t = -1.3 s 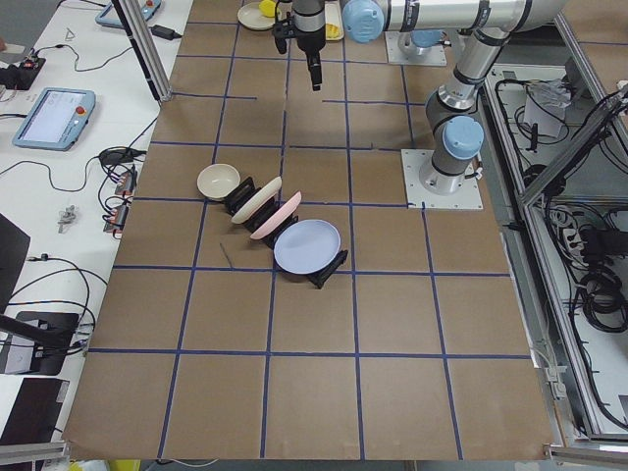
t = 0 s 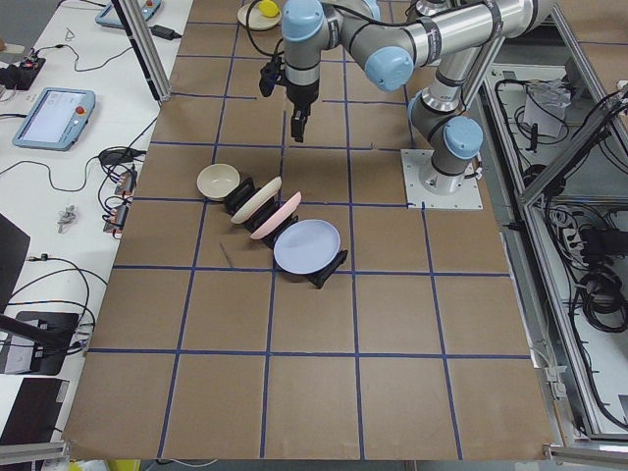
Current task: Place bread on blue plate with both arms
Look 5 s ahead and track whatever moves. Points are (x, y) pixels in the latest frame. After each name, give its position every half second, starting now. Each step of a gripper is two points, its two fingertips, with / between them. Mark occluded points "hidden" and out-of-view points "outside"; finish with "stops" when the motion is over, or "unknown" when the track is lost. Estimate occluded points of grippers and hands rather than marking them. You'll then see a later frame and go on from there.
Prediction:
blue plate: (307, 246) (307, 246) (307, 246) (307, 246) (307, 246) (307, 246) (307, 246) (314, 231) (324, 208) (341, 158) (325, 130)
yellow bread: hidden hidden hidden (323, 29) (323, 29) (323, 29) (323, 29) (325, 23) (328, 17) hidden hidden
left gripper: (296, 141)/(301, 140) (285, 185)/(290, 183) (274, 229)/(280, 225) (263, 272)/(269, 267) (268, 282)/(273, 277) (274, 289)/(279, 283) (280, 295)/(286, 289) (283, 275)/(288, 270) (287, 246)/(293, 242) (306, 199)/(312, 198) (298, 167)/(304, 167)
right gripper: outside outside outside (313, 14)/(311, 8) (314, 20)/(312, 14) (315, 27)/(314, 20) (316, 34)/(315, 26) (319, 27)/(318, 21) (323, 20)/(321, 14) outside outside

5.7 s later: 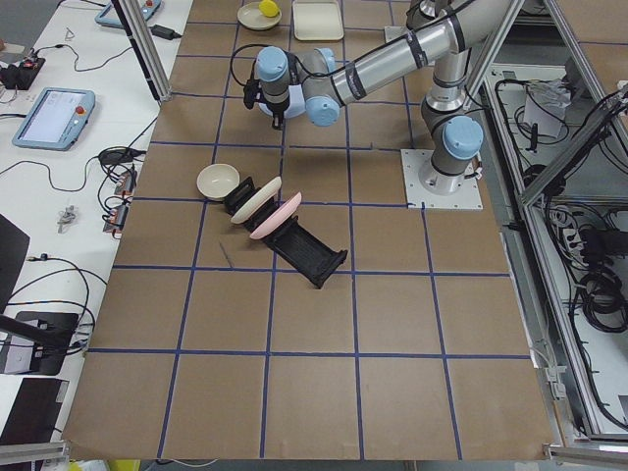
yellow bread: hidden hidden (305, 12) (305, 12) (306, 17) (307, 24) (290, 51) (287, 65) (287, 77) (287, 85) (288, 92)
left gripper: (276, 129)/(280, 129) (279, 123)/(283, 123) (282, 117)/(286, 117) (281, 110)/(286, 110) (276, 114)/(282, 115) (269, 123)/(276, 125) (273, 108)/(278, 110) (283, 100)/(287, 102) (294, 95)/(298, 96) (297, 93)/(301, 93) (299, 91)/(303, 91)
right gripper: outside outside (303, 17)/(302, 10) (303, 17)/(302, 10) (304, 20)/(303, 14) (305, 26)/(304, 19) (289, 53)/(288, 47) (286, 68)/(285, 62) (286, 81)/(285, 74) (286, 84)/(285, 77) (288, 86)/(286, 78)

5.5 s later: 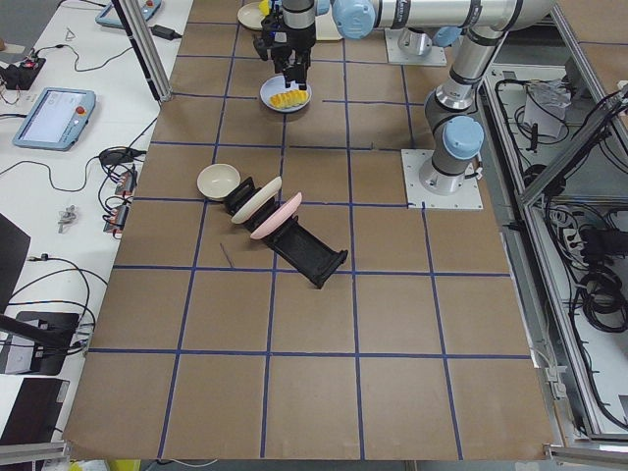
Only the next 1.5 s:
right gripper: (289, 87)/(286, 80) (290, 74)/(288, 66) (292, 60)/(290, 53) (293, 53)/(291, 46)

